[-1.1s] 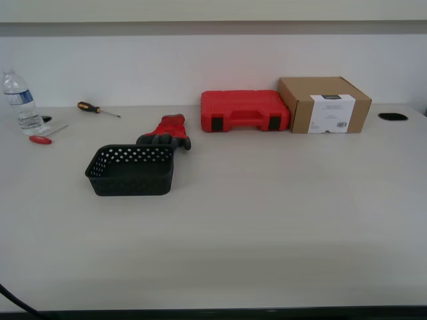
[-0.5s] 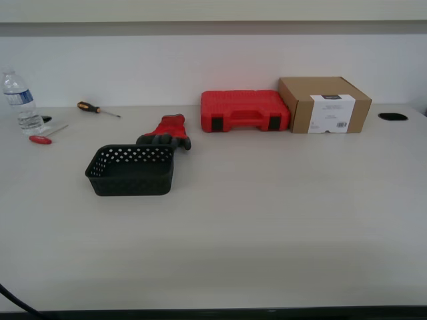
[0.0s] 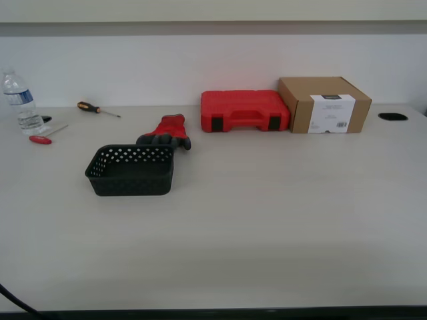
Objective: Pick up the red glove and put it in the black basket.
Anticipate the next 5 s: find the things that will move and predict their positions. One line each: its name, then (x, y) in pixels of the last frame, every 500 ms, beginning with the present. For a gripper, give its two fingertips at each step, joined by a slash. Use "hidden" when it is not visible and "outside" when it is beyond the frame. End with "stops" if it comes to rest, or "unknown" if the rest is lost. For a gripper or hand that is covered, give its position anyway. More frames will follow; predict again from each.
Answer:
red and black glove: (167, 133) (167, 133) (167, 133) (167, 133) (167, 133) (167, 133) (167, 134) (167, 135) (168, 135) (164, 111) (154, 69)
robot's left gripper: outside outside (118, 37)/(118, 37) (143, 109)/(143, 109) (156, 101)/(164, 99) (164, 97)/(175, 96) (160, 135)/(175, 134) (162, 142)/(178, 141) (168, 142)/(169, 142) (177, 101)/(177, 101) (151, 58)/(151, 58)

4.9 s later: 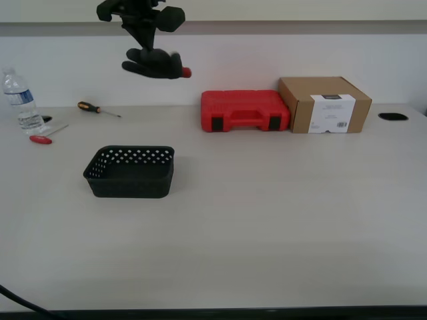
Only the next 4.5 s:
red and black glove: (157, 65) (134, 101) (107, 153) (128, 162) (130, 164) stops
robot's left gripper: (153, 54)/(154, 54) (127, 77)/(127, 77) (98, 137)/(99, 137) (122, 159)/(122, 159) (137, 161)/(137, 161) (126, 164)/(142, 166) (134, 82)/(138, 82) outside outside outside

